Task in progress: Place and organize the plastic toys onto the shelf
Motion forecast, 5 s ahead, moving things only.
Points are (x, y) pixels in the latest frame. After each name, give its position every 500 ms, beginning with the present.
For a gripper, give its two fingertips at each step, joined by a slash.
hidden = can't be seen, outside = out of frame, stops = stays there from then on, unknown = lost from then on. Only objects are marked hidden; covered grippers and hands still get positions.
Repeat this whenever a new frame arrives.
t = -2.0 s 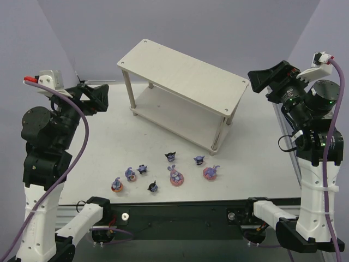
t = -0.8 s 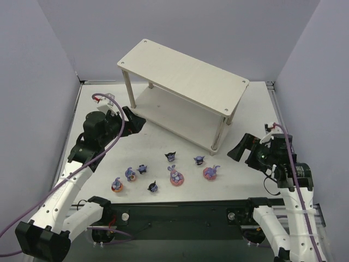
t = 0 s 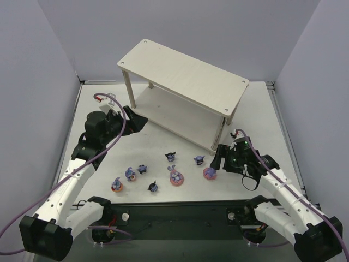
purple bunny lying on pink donut: (211, 172) (211, 172) (213, 174) (215, 175) (216, 176) (216, 176) (216, 176) (215, 174) (207, 156) (202, 150) (196, 147)
robot's left gripper: (133, 121)/(147, 118) (134, 123)/(147, 120) (134, 125)/(147, 122) (134, 129)/(147, 125) (134, 129)/(147, 125) (134, 129)/(147, 125) (134, 128)/(147, 124) (134, 129)/(147, 125) (135, 129)/(148, 126) (137, 130)/(149, 128) (136, 132)/(149, 130)
robot's right gripper: (211, 166)/(226, 168) (215, 160)/(227, 163) (215, 165)/(226, 169) (215, 171)/(225, 176) (212, 162)/(227, 166) (208, 173)/(223, 173) (212, 175)/(220, 174) (214, 173)/(218, 173) (208, 150)/(212, 150) (202, 149)/(206, 147) (195, 148)/(198, 145)

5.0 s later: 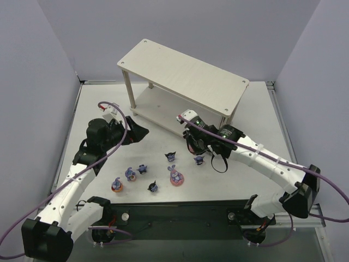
purple bunny lying on pink donut: (196, 146) (191, 128) (211, 111) (216, 103) (212, 100) (214, 98) (214, 96) stops
robot's left gripper: (135, 132)/(148, 130) (133, 132)/(146, 130) (133, 132)/(146, 130) (134, 131)/(147, 129) (135, 134)/(148, 132) (136, 134)/(148, 132) (136, 135)/(148, 133) (136, 135)/(148, 132) (138, 127)/(151, 128) (159, 157)/(174, 158) (171, 175)/(188, 172)
robot's right gripper: (194, 148)/(197, 145) (191, 127)/(195, 125) (211, 113)/(215, 110) (223, 95)/(227, 92) (212, 101)/(215, 97) (213, 99)/(216, 95) (209, 101)/(220, 89) (212, 93)/(227, 80) (225, 119)/(241, 114) (208, 158)/(222, 154) (216, 160)/(230, 158)

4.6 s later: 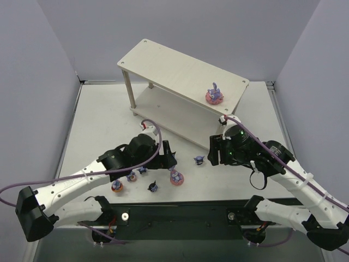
tall purple bunny sitting in pink donut: (176, 176) (176, 176) (176, 176) (176, 176) (176, 176) (176, 176) (175, 173) (171, 151) (164, 94) (176, 74) (186, 83)
robot's left gripper: (160, 162)/(176, 162) (172, 176)/(189, 173) (170, 177)/(184, 174) (168, 177)/(180, 174) (169, 179)/(182, 174) (171, 178)/(183, 174) (172, 173)/(184, 173) (167, 145)/(179, 149) (154, 81)/(166, 86) (172, 72)/(182, 77) (183, 82)/(192, 89)
robot's right gripper: (209, 157)/(223, 154) (218, 160)/(232, 159) (222, 163)/(237, 163) (224, 166)/(239, 165) (225, 167)/(239, 166) (225, 168)/(240, 166) (226, 167)/(240, 166) (226, 164)/(241, 163) (228, 158)/(242, 158) (228, 154)/(243, 153) (228, 153)/(242, 153)

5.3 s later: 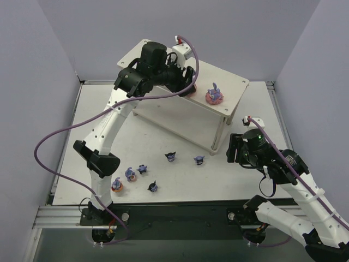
robot's left gripper: (185, 81)/(195, 89) (185, 79)/(195, 88) (184, 77)/(195, 85) (184, 75)/(195, 84) (181, 69)/(196, 80) (147, 74)/(167, 79) (102, 147)/(121, 137) (115, 174)/(131, 165) (126, 172)/(138, 164) (127, 174)/(136, 165) (126, 176)/(134, 166)
robot's right gripper: (228, 153)/(242, 153) (227, 154)/(241, 153) (226, 153)/(240, 153) (225, 153)/(239, 153) (224, 153)/(238, 153) (222, 153)/(238, 153) (218, 156)/(234, 157) (216, 161)/(231, 161) (216, 163)/(231, 163) (218, 164)/(233, 164) (220, 163)/(235, 163)

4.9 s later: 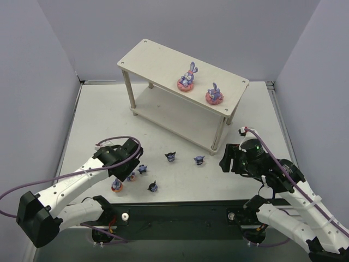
purple bunny with small cake: (130, 175) (130, 175) (130, 175) (131, 173) (135, 168) (144, 153) (151, 151) stops
robot's left gripper: (126, 175)/(135, 165) (127, 176)/(135, 166) (126, 177)/(134, 167) (126, 174)/(131, 167) (130, 164)/(136, 160) (143, 148)/(150, 147) (149, 144)/(156, 144) (147, 144)/(159, 145) (144, 143)/(160, 145) (146, 145)/(159, 147) (148, 146)/(158, 148)

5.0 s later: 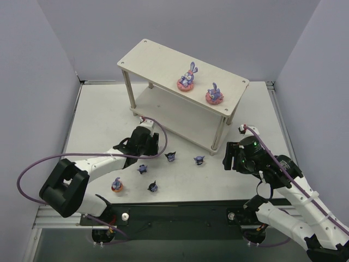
purple bunny with small cake: (152, 151) hidden hidden hidden (159, 80) (162, 75) (163, 72) stops
robot's left gripper: (147, 146)/(158, 148) (149, 144)/(156, 145) (148, 143)/(155, 144) (148, 93)/(155, 95) (156, 69)/(164, 72) (159, 66)/(166, 70) (161, 65)/(168, 69) (160, 63)/(172, 70) (158, 61)/(174, 70) (125, 78)/(146, 81) (102, 165)/(118, 153)
robot's right gripper: (224, 162)/(239, 162) (224, 161)/(239, 161) (226, 160)/(241, 160) (225, 157)/(240, 157) (225, 155)/(240, 156) (224, 154)/(239, 155) (224, 154)/(239, 155) (224, 154)/(239, 155) (225, 153)/(240, 155) (223, 153)/(238, 154) (219, 155)/(234, 157)

